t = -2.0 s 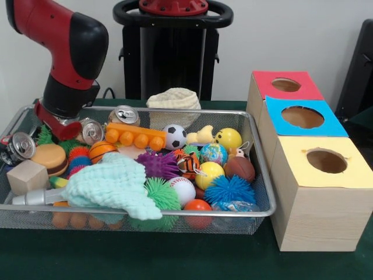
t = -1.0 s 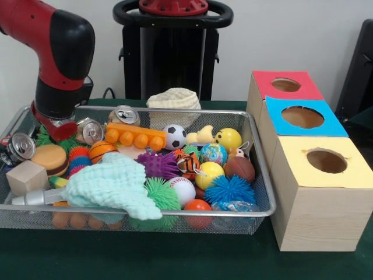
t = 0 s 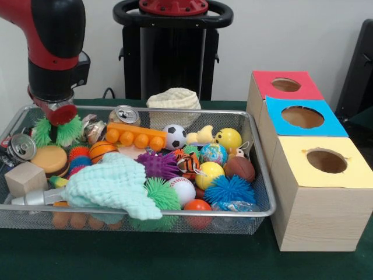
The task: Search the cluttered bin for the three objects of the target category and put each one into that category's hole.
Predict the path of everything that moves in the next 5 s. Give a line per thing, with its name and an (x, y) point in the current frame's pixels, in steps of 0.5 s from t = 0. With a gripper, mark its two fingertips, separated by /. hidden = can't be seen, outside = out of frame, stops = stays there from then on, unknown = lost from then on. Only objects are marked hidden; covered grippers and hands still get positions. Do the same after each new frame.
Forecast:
green spiky ball with eyes: (57, 132) (54, 120) (52, 107) (33, 118) (26, 138) (75, 166) (65, 169) (63, 170) stops
crushed tan can: (92, 130) (85, 131) stops
gripper: (49, 137)/(49, 137) (44, 124)/(44, 124) (42, 111)/(42, 111) (23, 120)/(23, 120) (13, 143)/(12, 141) (20, 155)/(7, 141) (21, 157)/(9, 143) (30, 166)/(18, 153) (45, 187)/(33, 174) (53, 193)/(41, 180) (68, 190)/(56, 177)

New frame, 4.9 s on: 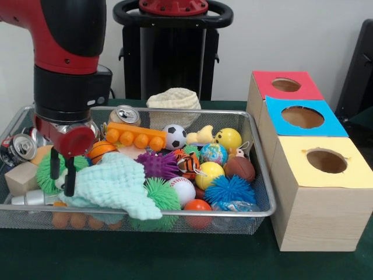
mint green cloth: (111, 186) (113, 187) (114, 187) (114, 187) (114, 186) (113, 185) (116, 183) (126, 166) (147, 147) (176, 131) (200, 121)
gripper: (63, 191)/(51, 179) (91, 191)/(78, 179) (98, 192)/(85, 180) (103, 194)/(91, 182) (107, 196)/(95, 185) (101, 190)/(101, 190) (102, 186)/(102, 185) (115, 155)/(115, 154) (134, 129)/(134, 129) (158, 118)/(158, 118) (188, 103)/(187, 103)

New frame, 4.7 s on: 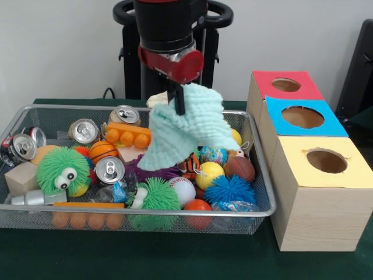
mint green cloth: (188, 125) (208, 117) (201, 132) (193, 142) (192, 143) (195, 140) (195, 139) (194, 139) (186, 137) (183, 136) (182, 137)
crushed tan can: (84, 132) (84, 132) (84, 132) (84, 132) (84, 132) (84, 132) (84, 132) (84, 132) (83, 131) (69, 134) (68, 134)
crushed tan and orange can: (124, 118) (124, 118) (124, 118) (124, 118) (124, 119) (124, 120) (124, 120) (124, 120) (121, 121) (113, 124) (109, 125)
long orange toy brick: (136, 136) (136, 136) (136, 136) (135, 136) (139, 139) (141, 140) (140, 140) (140, 140) (138, 143) stops
small orange basketball: (103, 153) (103, 153) (103, 153) (103, 153) (103, 153) (103, 153) (103, 153) (103, 153) (101, 154) (98, 154) (95, 153)
crumpled multicolored paper: (108, 131) (108, 131) (108, 131) (108, 131) (108, 131) (108, 131) (108, 131) (108, 131) (107, 131) (101, 132) (95, 133)
gripper: (172, 111)/(171, 111) (193, 102)/(193, 102) (187, 120)/(187, 120) (174, 139)/(163, 130) (181, 133)/(171, 123) (193, 129)/(181, 120) (199, 127)/(187, 118) (189, 127)/(177, 118) (165, 126)/(155, 117) (139, 131)/(130, 122) (132, 130)/(122, 121)

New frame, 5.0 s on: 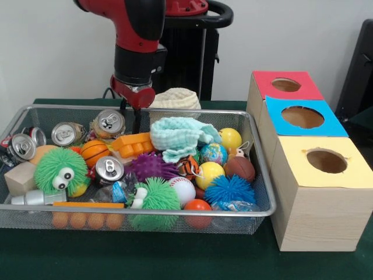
crushed tan can: (68, 134) (65, 134) (48, 134) (46, 134) (44, 134) hidden hidden (58, 130) stops
crushed tan and orange can: (109, 125) (105, 124) (80, 125) (66, 129) (55, 132) (48, 135) stops
crumpled multicolored paper: (95, 133) (90, 132) (85, 133) stops
gripper: (132, 130)/(122, 122) (126, 130)/(115, 121) (102, 133)/(92, 123) (86, 133)/(75, 122) (73, 129)/(63, 118) (62, 135)/(51, 124) (62, 140)/(52, 130) (75, 129)/(65, 119) (88, 118)/(77, 109) (92, 121)/(82, 112) (101, 128)/(90, 118)

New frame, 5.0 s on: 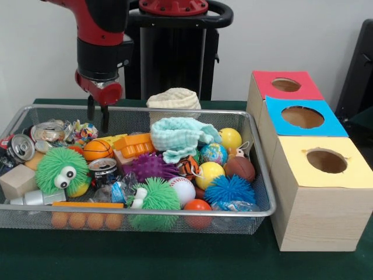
crumpled multicolored paper: (85, 133) (85, 133) (85, 133) (85, 133) (85, 133) (85, 133) (85, 135) (85, 138) (87, 138) (93, 135) (94, 134)
gripper: (99, 127)/(89, 117) (107, 133)/(96, 123) (106, 130)/(94, 121) (95, 119)/(83, 108) (90, 113)/(79, 102) (81, 118)/(70, 108) (78, 129)/(67, 119) (76, 142)/(66, 132) (76, 146)/(66, 136) (82, 143)/(72, 135) (83, 146)/(77, 141)

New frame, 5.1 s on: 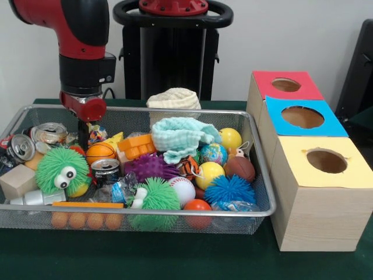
small orange basketball: (101, 155) (102, 156) (111, 157) (104, 157) stops
crushed black can: (105, 173) (107, 173) (114, 172) (104, 173) stops
gripper: (82, 145)/(80, 143) (84, 148)/(84, 148) (94, 149)/(83, 142) (110, 136)/(99, 129) (126, 131)/(114, 124) (126, 125)/(113, 117) (107, 113)/(94, 104) (85, 118)/(73, 109) (81, 127)/(69, 118) (73, 124)/(61, 114) (74, 122)/(62, 112)

